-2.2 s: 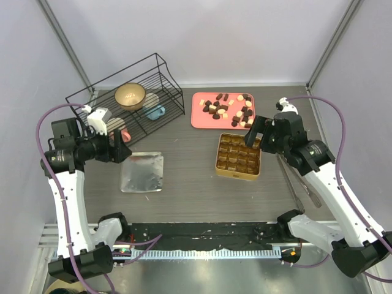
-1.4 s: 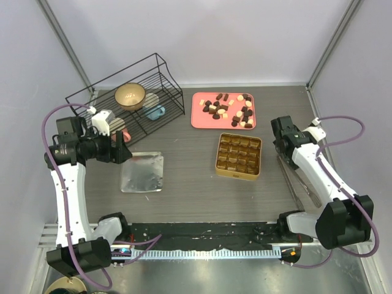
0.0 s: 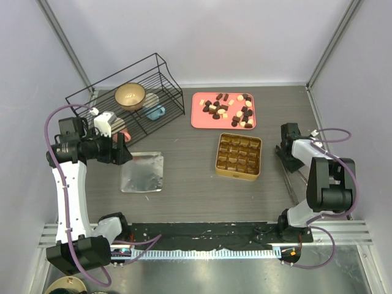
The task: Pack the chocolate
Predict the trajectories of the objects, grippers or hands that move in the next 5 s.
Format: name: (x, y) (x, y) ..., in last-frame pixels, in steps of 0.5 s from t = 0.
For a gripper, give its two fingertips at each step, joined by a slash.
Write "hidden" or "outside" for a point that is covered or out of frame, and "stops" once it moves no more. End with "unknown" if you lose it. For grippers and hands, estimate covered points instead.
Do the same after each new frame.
gold compartment box: (238, 156) (238, 156) (238, 156) (238, 156) (232, 163) (227, 183) (228, 187) stops
robot's left gripper: (116, 153)/(132, 156) (116, 153)/(132, 156) (115, 153)/(131, 157) (114, 153)/(130, 157) (113, 153)/(129, 158) (112, 155)/(129, 160) (113, 155)/(130, 160) (143, 141)/(156, 147) (167, 113)/(183, 119) (180, 111)/(195, 118) (182, 116)/(195, 124)
robot's right gripper: (284, 160)/(292, 171) (273, 129)/(284, 138) (259, 138)/(264, 141) (257, 144)/(263, 147) (252, 153)/(255, 154) (245, 169)/(248, 170) (239, 149)/(247, 152) (258, 132)/(265, 136) (257, 127)/(263, 130) (254, 127)/(259, 130) (254, 127)/(259, 130)

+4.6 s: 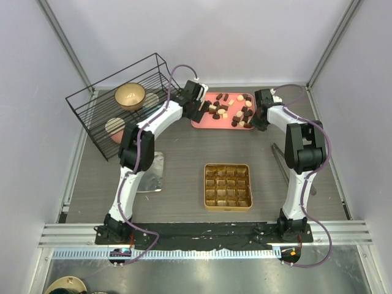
pink tray of chocolates: (223, 111) (223, 111) (224, 111) (222, 120) (220, 129) (218, 139) stops
robot's left gripper: (183, 112)/(197, 119) (181, 115)/(195, 123) (182, 115)/(195, 124) (178, 130)/(190, 139) (172, 142)/(184, 152) (170, 112)/(189, 122) (161, 122)/(180, 133) (156, 127)/(175, 139) (152, 129)/(172, 140) (151, 130)/(171, 142) (151, 132)/(171, 143)
robot's right gripper: (254, 126)/(259, 129) (254, 127)/(258, 130) (255, 129)/(258, 131) (254, 141)/(257, 143) (252, 156)/(257, 159) (275, 133)/(284, 138) (280, 155)/(288, 158) (277, 162)/(284, 164) (281, 164)/(283, 165) (276, 155)/(283, 157) (275, 152)/(283, 154)

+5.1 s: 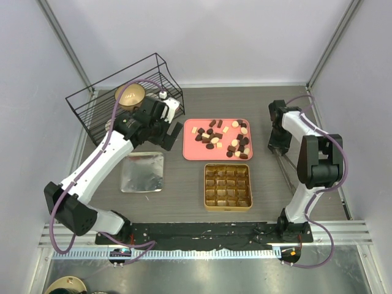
metal tongs: (292, 172) (287, 172) (274, 168) (264, 140) (240, 132) (225, 127) (211, 123) (208, 123) (199, 127) stops
robot's left gripper: (151, 132)/(171, 143) (148, 131)/(169, 143) (148, 133)/(169, 144) (157, 134)/(175, 148) (181, 153)/(183, 173) (195, 150)/(189, 168) (196, 153)/(191, 167) (194, 162)/(194, 163) (186, 168)/(186, 168) (180, 171)/(180, 172) (181, 171)/(181, 171)
robot's right gripper: (275, 154)/(282, 155) (275, 160)/(281, 162) (275, 157)/(275, 157) (264, 116)/(264, 116) (241, 111)/(241, 111) (232, 110)/(232, 110) (213, 106)/(213, 106) (209, 108)/(209, 108) (216, 136)/(229, 123) (203, 139)/(214, 121) (195, 139)/(202, 119)

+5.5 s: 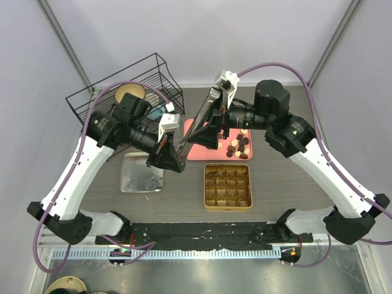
metal tongs: (197, 128) (197, 127) (199, 123) (204, 119) (179, 124) (179, 124) (181, 123) (181, 123) (181, 124) (181, 124) (191, 123)
robot's left gripper: (183, 170)/(182, 170) (183, 169)/(183, 169) (177, 153)/(178, 176) (151, 138)/(166, 160) (156, 141)/(168, 166) (152, 131)/(168, 154) (161, 144)/(171, 167) (163, 146)/(168, 157) (163, 147)/(168, 158) (163, 149)/(168, 159) (159, 143)/(168, 164)
robot's right gripper: (188, 139)/(194, 120) (187, 136)/(189, 129) (192, 129)/(194, 125) (190, 126)/(192, 123) (170, 123)/(173, 121) (170, 124)/(173, 122) (171, 125)/(174, 124) (169, 127)/(172, 126) (169, 127)/(172, 126) (167, 126)/(174, 123) (172, 126)/(174, 125)

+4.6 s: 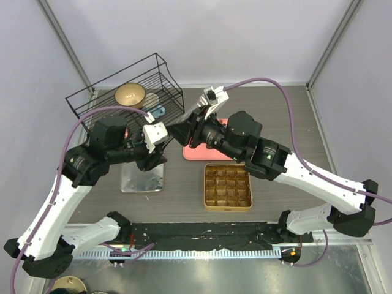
metal tongs: (181, 124) (193, 122) (206, 120) (204, 111) (200, 103) (197, 100) (196, 102) (197, 106) (197, 109) stops
robot's left gripper: (163, 149)/(168, 159) (156, 139)/(168, 163) (139, 135)/(157, 154) (127, 152)/(139, 157) (129, 163)/(142, 168) (122, 161)/(142, 168) stops
robot's right gripper: (167, 126)/(173, 123) (174, 126)/(177, 124) (201, 120)/(204, 118) (204, 105)/(207, 105) (199, 99)/(201, 98) (192, 102)/(199, 100) (189, 100)/(199, 97) (188, 101)/(197, 98) (190, 107)/(198, 104) (191, 110)/(198, 107) (192, 114)/(198, 111)

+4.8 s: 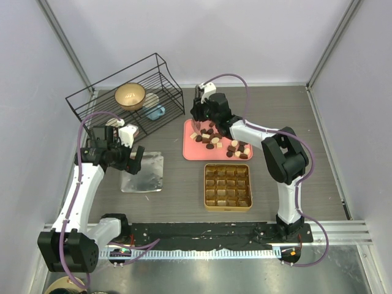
metal tongs: (197, 111) (198, 115) (198, 116) (198, 113) (195, 116) (193, 119) (192, 121) (192, 121) (203, 132) (219, 149) (216, 155)
white chocolate piece: (193, 135) (191, 137) (190, 139) (189, 140) (190, 140) (191, 140) (191, 140) (193, 140) hidden hidden (214, 173)
robot's right gripper: (192, 112)/(198, 110) (194, 117)/(200, 115) (192, 123)/(199, 119) (191, 114)/(198, 110) (187, 120)/(195, 115) (187, 125)/(195, 121) (186, 126)/(194, 122) (187, 125)/(193, 122) (198, 135)/(204, 130) (211, 153)/(218, 149) (211, 158)/(217, 154)

